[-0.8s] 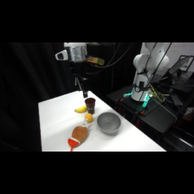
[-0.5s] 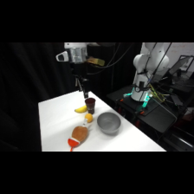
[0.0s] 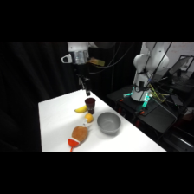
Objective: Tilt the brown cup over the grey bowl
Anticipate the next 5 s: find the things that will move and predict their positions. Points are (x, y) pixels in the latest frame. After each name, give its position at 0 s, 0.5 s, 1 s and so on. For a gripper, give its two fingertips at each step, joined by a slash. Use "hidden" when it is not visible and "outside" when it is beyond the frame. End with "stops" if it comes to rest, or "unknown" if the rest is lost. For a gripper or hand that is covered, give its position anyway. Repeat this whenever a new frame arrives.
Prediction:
brown cup: (90, 106) (90, 106) (90, 106) (90, 106) (90, 106) (89, 105) (85, 100) (83, 96) (91, 98) (107, 106) (119, 105)
gripper: (83, 89)/(88, 95) (86, 91)/(89, 96) (89, 96)/(90, 101) (90, 100)/(91, 105) (90, 102)/(91, 108) (88, 106)/(88, 106) (86, 104)/(86, 104) (82, 90)/(82, 91) (90, 95)/(91, 95) (107, 101)/(107, 101) (117, 99)/(118, 99)

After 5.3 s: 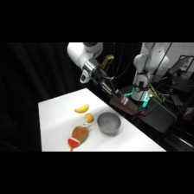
brown cup: (123, 103) (125, 98) (121, 99) (108, 99) (93, 95) (86, 94) (82, 94) (88, 96) (91, 100) (91, 105) (91, 106)
gripper: (119, 97)/(120, 96) (118, 93)/(119, 92) (115, 94)/(115, 93) (105, 93)/(105, 93) (87, 89)/(88, 89) (77, 90)/(77, 90) (81, 91)/(81, 91) (87, 94)/(87, 94) (91, 98)/(91, 99) (89, 103)/(89, 103) (89, 102)/(88, 105)

